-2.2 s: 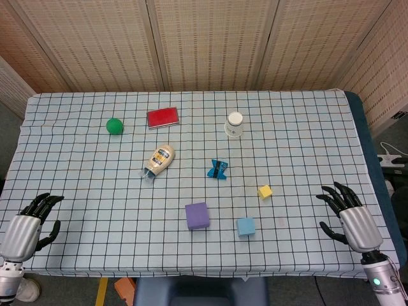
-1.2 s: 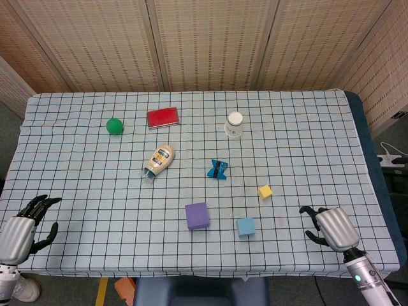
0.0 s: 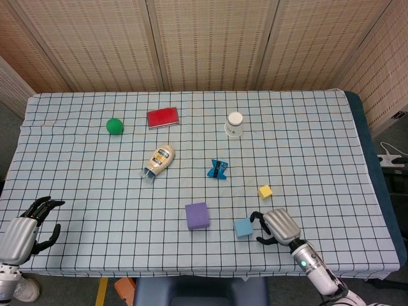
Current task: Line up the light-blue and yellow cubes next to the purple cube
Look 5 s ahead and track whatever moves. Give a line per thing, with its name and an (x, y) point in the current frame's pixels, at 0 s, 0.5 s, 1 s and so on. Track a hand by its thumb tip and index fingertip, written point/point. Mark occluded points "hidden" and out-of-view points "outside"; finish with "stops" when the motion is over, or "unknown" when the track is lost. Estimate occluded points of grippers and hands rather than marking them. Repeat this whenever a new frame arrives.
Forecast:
light-blue cube: (244, 228) (243, 228) (243, 228) (242, 227) (242, 227) (240, 222) (229, 218) (221, 217) (218, 214) stops
left robot hand: (59, 224)/(65, 202) (60, 225)/(67, 203) (61, 226)/(68, 204) (62, 227)/(69, 205) (62, 227)/(69, 205) (64, 229)/(71, 207) (66, 230)/(73, 208) stops
right robot hand: (257, 238)/(251, 221) (254, 236)/(253, 224) (253, 234)/(254, 223) (250, 237)/(244, 216) (245, 238)/(240, 218) (242, 231)/(241, 213) (230, 227)/(230, 209) (221, 225)/(221, 208) (218, 223)/(219, 206) stops

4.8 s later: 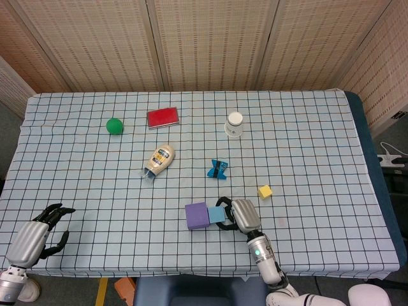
right robot hand: (217, 222)/(217, 206) (222, 222)/(219, 198) (233, 218)/(229, 193) (236, 207)/(232, 203) (233, 212)/(228, 213) (229, 213)/(225, 215) (228, 216)/(223, 218) (235, 211)/(229, 199) (250, 205)/(244, 181) (260, 201)/(255, 179) (266, 200)/(263, 183)

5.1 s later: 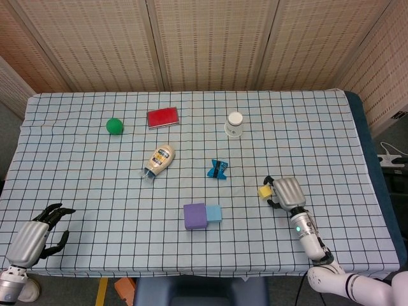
yellow cube: (265, 192) (264, 196) (255, 203) (241, 212) (235, 212) (230, 211) (228, 212) stops
right robot hand: (268, 200)/(265, 184) (264, 202)/(263, 190) (255, 209)/(254, 196) (242, 218)/(240, 205) (235, 218)/(234, 206) (231, 217)/(230, 205) (229, 217)/(228, 205) (229, 218)/(227, 206) (230, 218)/(227, 204) (236, 216)/(233, 205) (245, 209)/(244, 209)

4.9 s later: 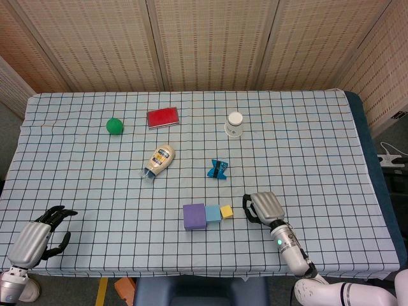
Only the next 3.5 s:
right robot hand: (245, 208)/(245, 208) (242, 211)/(240, 212) (241, 212)/(238, 215) (240, 212)/(237, 215) (240, 212)/(236, 214) (238, 214)/(233, 213) (237, 216)/(232, 214) (235, 217)/(230, 215)

